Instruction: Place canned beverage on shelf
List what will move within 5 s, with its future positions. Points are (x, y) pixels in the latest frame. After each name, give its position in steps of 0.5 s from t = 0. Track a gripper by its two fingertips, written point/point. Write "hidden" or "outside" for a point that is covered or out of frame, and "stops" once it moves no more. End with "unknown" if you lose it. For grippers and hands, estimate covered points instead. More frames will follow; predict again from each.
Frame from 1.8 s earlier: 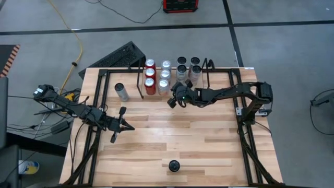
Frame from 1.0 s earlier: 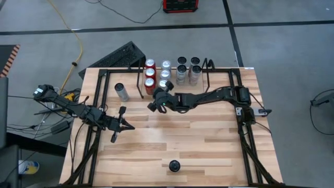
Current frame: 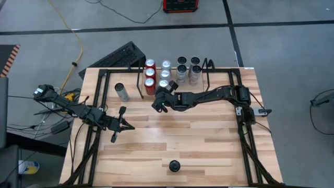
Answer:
robot's left gripper: (135, 128)/(135, 128) (135, 128)/(135, 128) (135, 128)/(135, 128) (135, 129)/(135, 129) (135, 128)/(135, 128) (136, 123)/(136, 123) (132, 101)/(132, 101) (123, 82)/(126, 85) (118, 77)/(125, 85) (119, 79)/(124, 87) (122, 81)/(125, 90)
robot's right gripper: (158, 90)/(158, 90) (160, 89)/(160, 89) (162, 90)/(162, 90) (162, 90)/(162, 90) (161, 94)/(161, 94) (176, 118)/(176, 118) (183, 134)/(183, 133) (184, 134)/(184, 133) (182, 130)/(182, 130) stops

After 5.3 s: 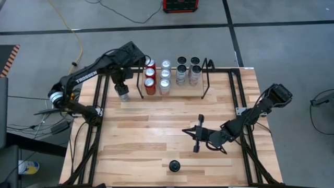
robot's left gripper: (122, 81)/(125, 90) (118, 84)/(122, 93) (119, 84)/(122, 91) (116, 87)/(123, 90) (117, 88)/(124, 90) (119, 82)/(128, 87) (119, 81)/(120, 91) (121, 82)/(122, 92) (120, 84)/(121, 94) (120, 84)/(119, 94) (123, 83)/(120, 93)

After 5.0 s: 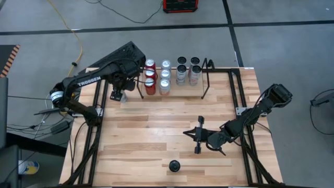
silver can with black lid: (121, 93) (121, 93) (121, 93) (126, 99) (136, 109) (155, 111) (170, 104) (169, 106) (167, 108) stops
robot's left gripper: (123, 83)/(120, 93) (121, 83)/(117, 94) (121, 84)/(117, 94) (118, 89)/(116, 96) (128, 101)/(128, 109) (153, 100)/(151, 109) (166, 96)/(163, 104) (165, 100)/(161, 108) (165, 101)/(161, 111) (164, 99)/(160, 108) (151, 92)/(150, 104)

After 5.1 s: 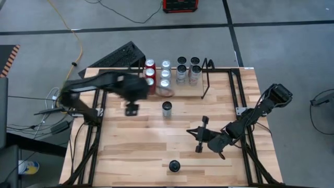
robot's left gripper: (142, 93)/(141, 105) (137, 108)/(136, 120) (132, 108)/(132, 120) (128, 104)/(129, 116) (131, 108)/(131, 119) stops
robot's right gripper: (187, 131)/(187, 130) (179, 123)/(179, 123) (174, 109)/(174, 109) (172, 102)/(172, 102) (163, 104)/(163, 103) (161, 104)/(166, 102) (163, 102)/(170, 98) (163, 99)/(170, 95) (163, 102)/(171, 96) (162, 106)/(171, 99) (162, 108)/(171, 101)

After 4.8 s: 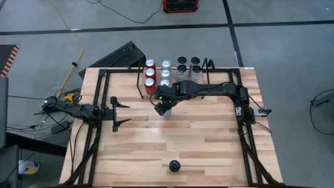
robot's right gripper: (161, 108)/(169, 101) (164, 110)/(172, 102) (169, 113)/(173, 104) (172, 120)/(172, 110) (172, 120)/(173, 108) (168, 118)/(175, 108) (170, 119)/(178, 109) (170, 119)/(177, 110) (173, 116)/(178, 108) (178, 100)/(181, 92) (179, 89)/(182, 80)

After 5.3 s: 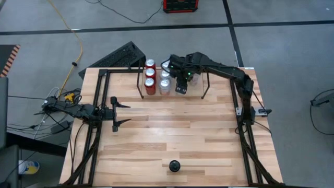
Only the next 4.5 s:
robot's right gripper: (180, 86)/(182, 78) (180, 85)/(182, 77) (179, 85)/(182, 77) (179, 85)/(182, 77) (180, 86)/(183, 78) (180, 86)/(184, 75) (181, 82)/(186, 71) (172, 112)/(177, 99) (167, 158)/(171, 141) (173, 177)/(170, 160)

